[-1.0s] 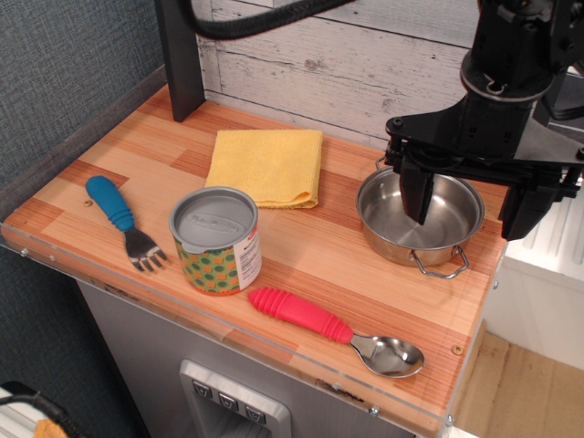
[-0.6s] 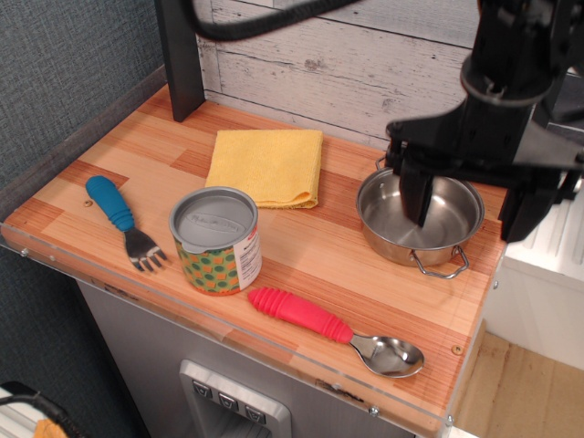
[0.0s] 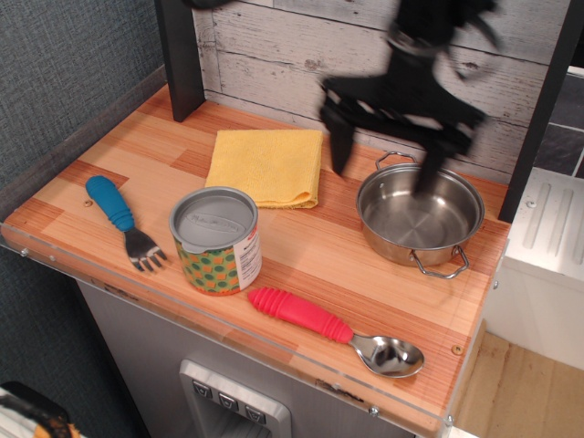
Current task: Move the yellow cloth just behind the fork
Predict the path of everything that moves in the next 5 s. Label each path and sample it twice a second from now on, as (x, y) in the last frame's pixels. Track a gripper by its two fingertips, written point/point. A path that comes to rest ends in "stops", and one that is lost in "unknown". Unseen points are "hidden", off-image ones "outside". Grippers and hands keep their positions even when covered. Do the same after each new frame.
yellow cloth: (266, 168) (266, 168) (266, 168) (266, 169) (261, 168) (250, 163) (225, 154) (200, 151) (194, 151) (184, 155) (187, 152)
black robot gripper: (339, 174)/(419, 194) (258, 141)/(315, 154) (253, 151)/(270, 155) (262, 171)/(271, 172) (255, 177)/(263, 179) (239, 171)/(247, 175) (214, 164)/(221, 168) (186, 160)/(194, 165) (172, 156)/(186, 166) (148, 129)/(184, 157) (146, 86)/(189, 118)

